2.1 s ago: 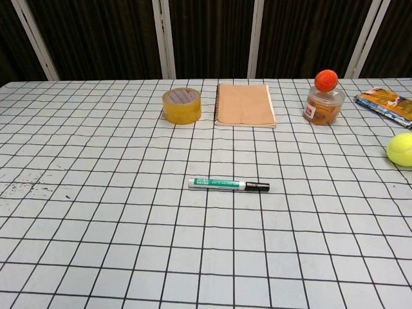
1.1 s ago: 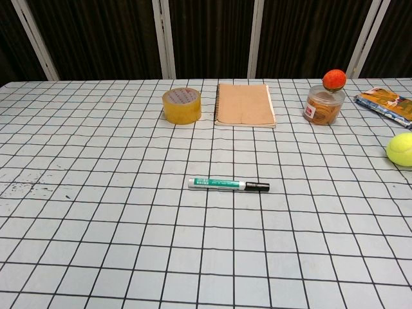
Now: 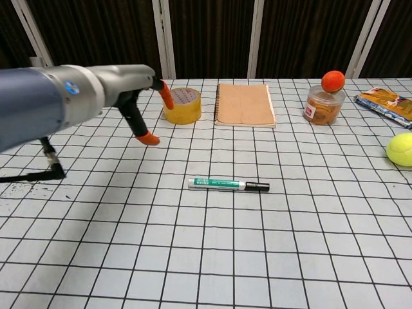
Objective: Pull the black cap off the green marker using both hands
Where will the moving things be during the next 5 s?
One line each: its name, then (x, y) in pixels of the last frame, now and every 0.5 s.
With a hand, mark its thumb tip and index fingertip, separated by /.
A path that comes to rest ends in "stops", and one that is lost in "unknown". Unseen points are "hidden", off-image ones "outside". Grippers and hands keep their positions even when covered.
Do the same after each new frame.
green and white marker: (220, 185) (220, 185) (220, 185) (220, 185) (218, 187) (216, 188) (212, 183) (211, 167) (228, 149) (254, 143) (266, 145)
black marker cap: (257, 187) (257, 187) (257, 187) (257, 187) (255, 189) (253, 192) (249, 189) (250, 171) (269, 152) (296, 145) (307, 145)
left robot hand: (158, 142)/(171, 108) (196, 165)/(201, 145) (204, 181)/(209, 163) (216, 193)/(222, 177) (217, 196)/(223, 182) (215, 198)/(220, 184) (211, 192)/(215, 179) (212, 176)/(215, 163) (230, 159)/(232, 145) (255, 153)/(257, 138) (266, 155)/(268, 140)
right robot hand: outside outside outside outside outside outside outside outside outside (383, 151)/(364, 100) (331, 148)/(322, 114)

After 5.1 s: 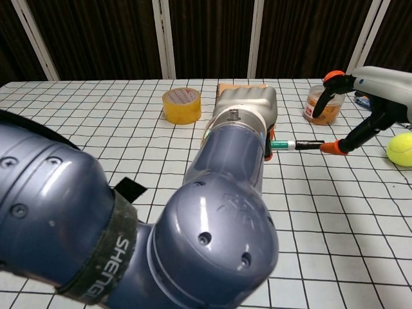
green and white marker: (268, 145) (268, 146) (268, 146) (268, 146) (270, 147) (252, 135) (193, 118) (140, 128) (151, 160) (156, 166) (156, 166)
black marker cap: (310, 145) (310, 146) (310, 146) (310, 147) (312, 148) (322, 148) (336, 157) (337, 166) (319, 162) (314, 160) (313, 160)
left robot hand: (268, 155)/(270, 140) (269, 156)/(271, 141) (269, 156)/(271, 141) (269, 156)/(271, 141) (270, 157)/(272, 141) (252, 145)/(253, 130) (193, 127)/(195, 112) (141, 136)/(144, 123) (153, 159)/(165, 116) (98, 128)/(121, 74) outside
right robot hand: (321, 147)/(314, 117) (312, 142)/(309, 124) (311, 153)/(308, 136) (308, 155)/(309, 143) (308, 154)/(312, 144) (318, 153)/(323, 144) (333, 162)/(337, 153) (333, 171)/(338, 162) (344, 172)/(342, 136) (379, 157)/(372, 110) (407, 144)/(402, 93)

